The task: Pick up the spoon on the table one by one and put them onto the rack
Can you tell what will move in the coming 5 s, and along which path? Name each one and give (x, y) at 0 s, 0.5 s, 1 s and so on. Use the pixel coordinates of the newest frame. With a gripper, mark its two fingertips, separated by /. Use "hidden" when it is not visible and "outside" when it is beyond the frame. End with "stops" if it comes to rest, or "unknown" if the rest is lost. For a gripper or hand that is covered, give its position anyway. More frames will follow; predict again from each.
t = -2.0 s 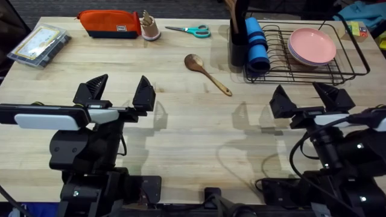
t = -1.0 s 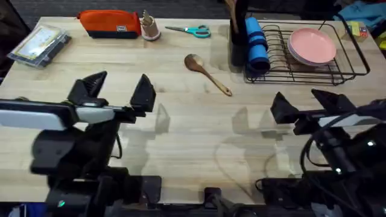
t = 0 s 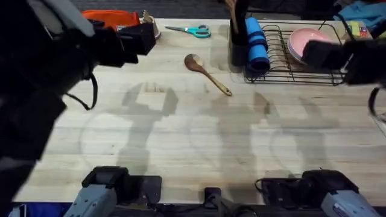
left gripper: (104, 22)/(150, 24) (109, 5)/(151, 5) (110, 4)/(152, 4) (138, 6)/(180, 8) (153, 29)/(191, 14) (172, 52)/(207, 27) (187, 67)/(223, 43) (190, 72)/(227, 51) (194, 77)/(231, 58) (195, 80)/(232, 65) (197, 83)/(233, 71)
right gripper: (309, 42)/(349, 41) (305, 16)/(346, 16) (305, 16)/(346, 16) (305, 16)/(346, 16) (305, 16)/(346, 16) (305, 16)/(346, 16) (305, 16)/(346, 16) (303, 20)/(344, 19) (301, 24)/(341, 23) stops

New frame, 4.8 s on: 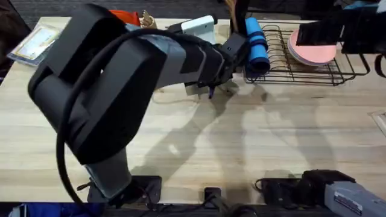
left gripper: (197, 83)/(233, 71) (198, 83)/(232, 72) (203, 80)/(223, 74) (206, 78)/(213, 76) (206, 75)/(213, 72) (209, 60)/(216, 58) (211, 46)/(218, 44) (218, 37)/(225, 35) (228, 38)/(237, 37) (231, 39)/(245, 38) (234, 41)/(253, 39)

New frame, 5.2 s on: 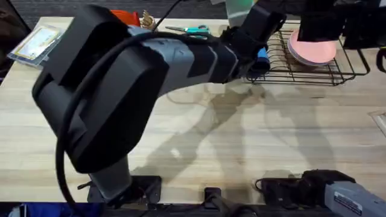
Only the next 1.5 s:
left gripper: (235, 42)/(256, 39) (217, 36)/(243, 32) (198, 30)/(231, 26) (187, 27)/(223, 22)

